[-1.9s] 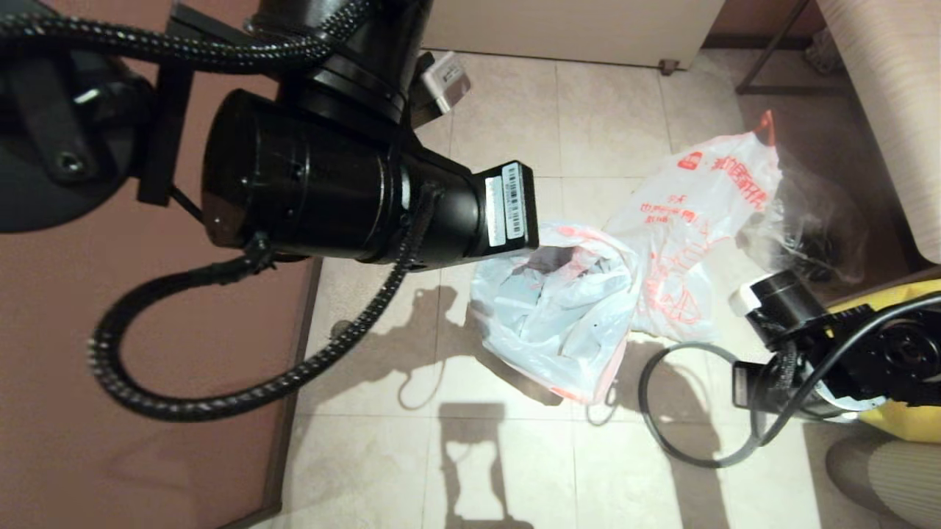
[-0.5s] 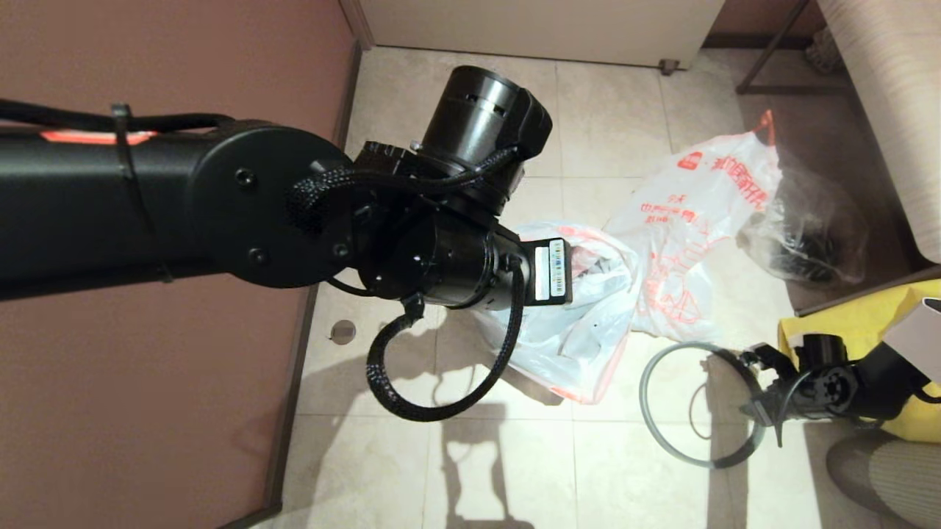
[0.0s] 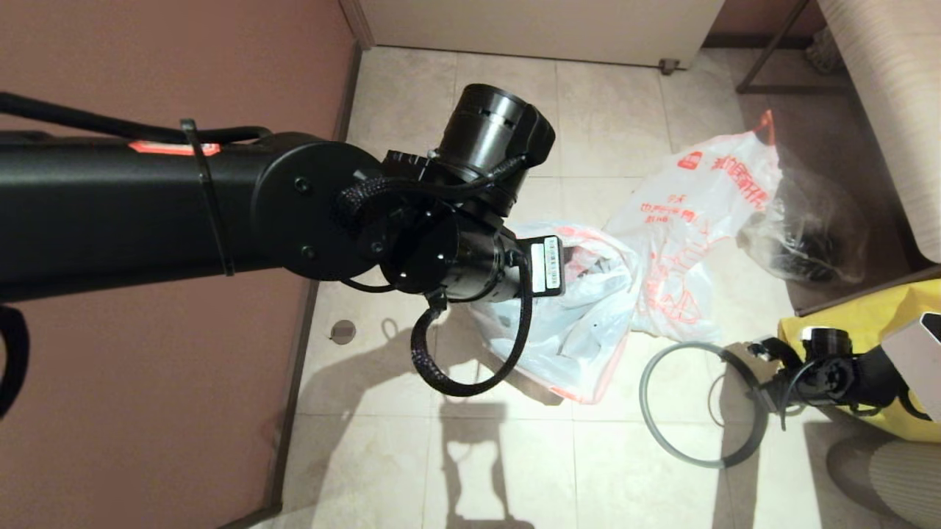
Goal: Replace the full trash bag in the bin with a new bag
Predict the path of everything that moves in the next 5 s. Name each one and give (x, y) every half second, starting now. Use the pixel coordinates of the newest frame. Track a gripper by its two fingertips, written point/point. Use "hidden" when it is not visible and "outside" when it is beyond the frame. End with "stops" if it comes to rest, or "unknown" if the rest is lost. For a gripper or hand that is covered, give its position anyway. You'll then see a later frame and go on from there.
gray plastic rim ring: (703, 404) (704, 423) (733, 407) (735, 318) (732, 219) (607, 223) (534, 284) (547, 293) stops
robot's left gripper: (532, 280)/(533, 280) (527, 271)/(529, 271) (525, 240)/(526, 239) (518, 219)/(520, 219) (524, 221)/(526, 221) (520, 212)/(522, 211) (506, 190)/(507, 190) (508, 191)/(510, 190) (507, 190)/(509, 189) (495, 173)/(497, 173) (487, 169)/(489, 168)
robot's right gripper: (751, 397)/(773, 388) (761, 406)/(762, 406) (804, 396)/(805, 396) (884, 310)/(886, 310) (839, 218)/(841, 218) (712, 214)/(714, 214) (620, 259)/(621, 259) (624, 259)/(625, 258) (632, 267)/(633, 266) (626, 264)/(627, 264) (634, 265)/(635, 265)

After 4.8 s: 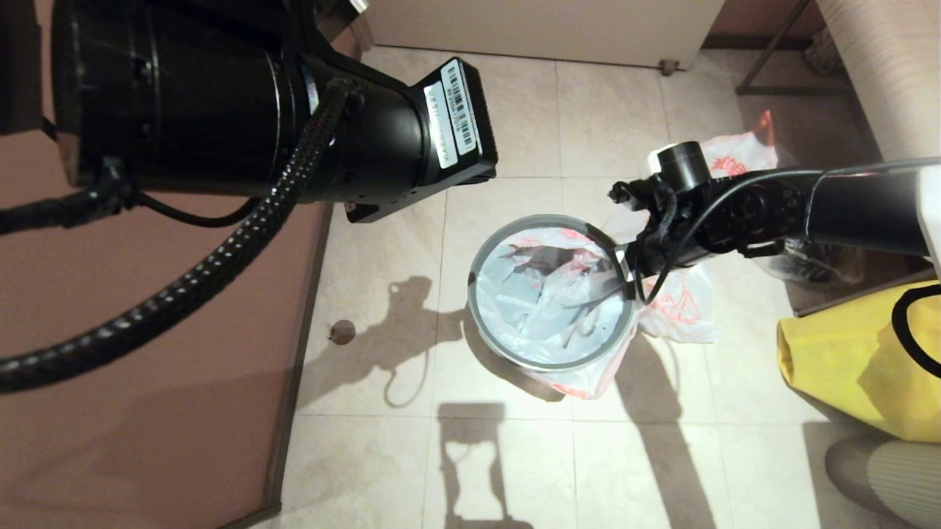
gray plastic rim ring: (553, 292) (554, 292) (556, 291) (550, 290) (548, 289) (546, 295) (562, 294) (578, 293) stops
trash bin with white liner: (551, 306) (552, 305) (553, 304) (549, 303) (547, 303) (544, 307) (559, 308) (572, 307) stops
robot's left gripper: (488, 170)/(490, 169) (479, 159)/(481, 158) (474, 150)/(476, 149) (473, 150)/(475, 149) (477, 151)/(479, 150) (477, 152)/(479, 151) (488, 165)/(490, 164) (497, 184)/(499, 183) (489, 241)/(491, 241) (505, 288)/(506, 288) (513, 331)/(514, 331)
robot's right gripper: (630, 266)/(631, 266) (635, 263)/(636, 262) (635, 264)/(637, 263) (623, 263)/(624, 263) (620, 268)/(621, 267) (620, 269)/(621, 269) (628, 268)/(643, 265) (621, 274)/(668, 266) (646, 280)/(677, 283) (646, 289)/(647, 289) (647, 300)/(648, 300)

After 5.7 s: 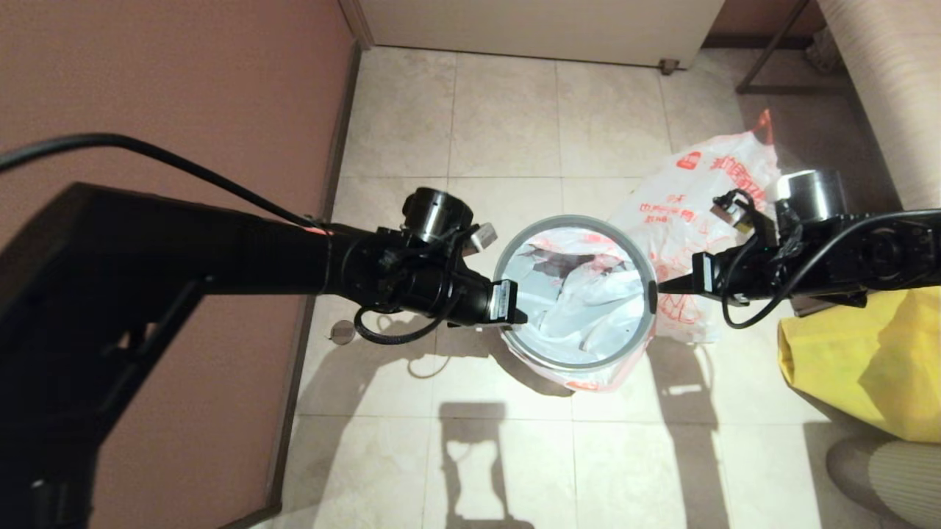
robot's left gripper: (524, 319)/(525, 319) (472, 288)/(474, 288) (172, 299)/(174, 299) outside outside outside outside outside outside outside outside
robot's right gripper: (661, 286)/(662, 286) (756, 250)/(757, 250) outside outside outside (800, 334)/(800, 333) outside outside outside outside outside

